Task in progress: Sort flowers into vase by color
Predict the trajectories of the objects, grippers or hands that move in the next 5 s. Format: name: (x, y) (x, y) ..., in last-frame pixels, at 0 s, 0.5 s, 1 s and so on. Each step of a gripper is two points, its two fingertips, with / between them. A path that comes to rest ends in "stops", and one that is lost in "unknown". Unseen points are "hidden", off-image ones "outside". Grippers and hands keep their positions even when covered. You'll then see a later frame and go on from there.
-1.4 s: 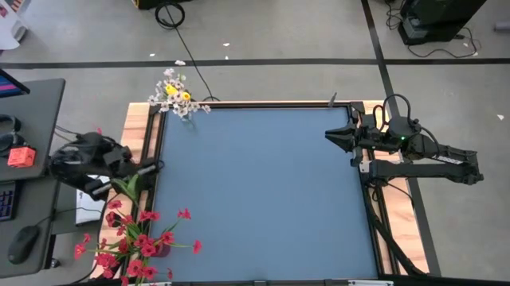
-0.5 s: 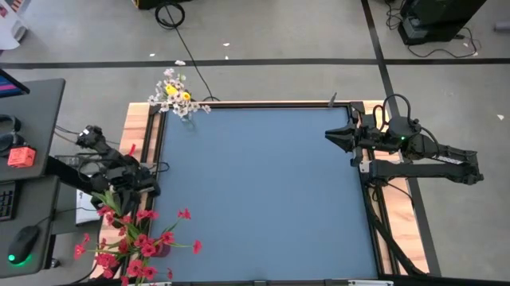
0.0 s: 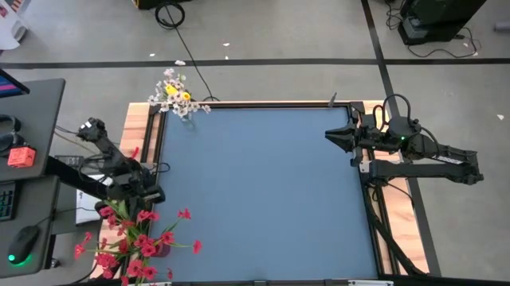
red flower sprig with green leaves: (122, 222) (126, 227) (130, 232) (134, 236) (135, 235) (135, 232) (136, 231) (137, 229) (137, 227) stops
large red flower bouquet: (135, 249) (131, 252) (127, 254) (124, 256) (125, 255) (126, 254) (126, 254) (126, 254) (127, 255) stops
robot's left gripper: (129, 224)/(129, 224) (134, 232)/(134, 233) (133, 239)/(133, 239) (133, 242)/(132, 242) (142, 242)/(135, 243) (145, 242)/(135, 243) (146, 240)/(138, 242) (150, 238)/(142, 240) (153, 224)/(145, 228) (143, 226)/(134, 230) (140, 229)/(132, 232)

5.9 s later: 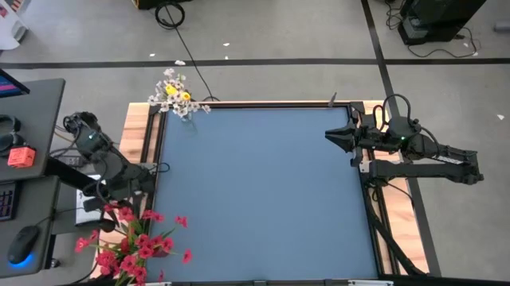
robot's left gripper: (138, 221)/(119, 228) (138, 208)/(120, 218) (149, 181)/(135, 194) (171, 171)/(164, 187) (221, 164)/(217, 178) (219, 171)/(218, 179) (207, 170)/(206, 177) (201, 168)/(199, 175) stops

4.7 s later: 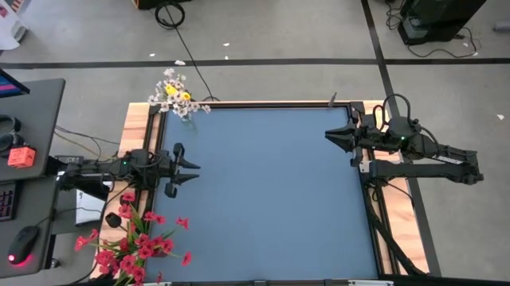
robot's right gripper: (326, 136)/(325, 133) (326, 136)/(325, 133) (333, 146)/(332, 143) (352, 160)/(351, 157) (345, 161)/(343, 158) (326, 161)/(326, 158) (320, 170)/(319, 166) stops

